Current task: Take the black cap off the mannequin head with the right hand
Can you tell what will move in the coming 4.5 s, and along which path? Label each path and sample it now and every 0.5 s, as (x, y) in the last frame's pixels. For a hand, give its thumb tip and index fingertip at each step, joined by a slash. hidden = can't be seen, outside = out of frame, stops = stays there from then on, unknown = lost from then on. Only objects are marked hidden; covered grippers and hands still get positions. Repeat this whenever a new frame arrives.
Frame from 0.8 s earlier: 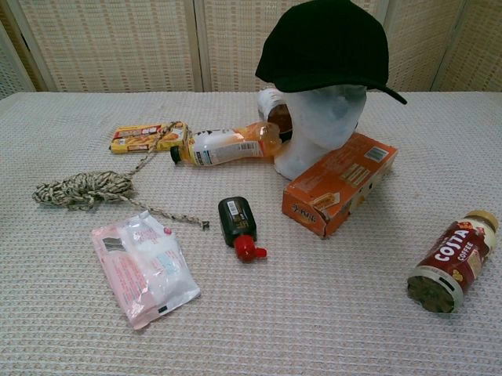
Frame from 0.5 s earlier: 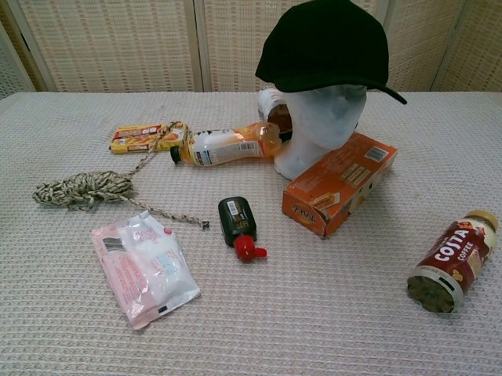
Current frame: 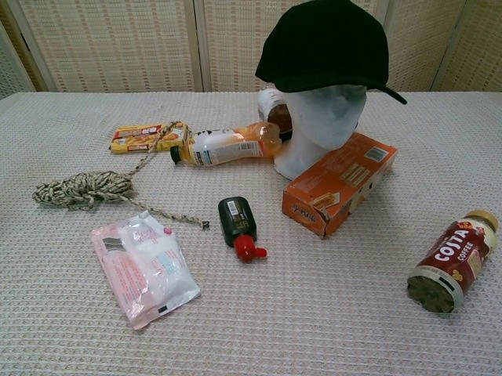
black baseball cap: (327, 49) (327, 49) (327, 49) (328, 47) (338, 42) (355, 30) (397, 32) (439, 51) (459, 91) (463, 127)
black five-fingered robot hand: outside (447, 125)/(440, 79) (413, 119)/(406, 77) (389, 98)/(382, 66) (394, 63)/(392, 36) (415, 14)/(412, 5) outside outside outside outside

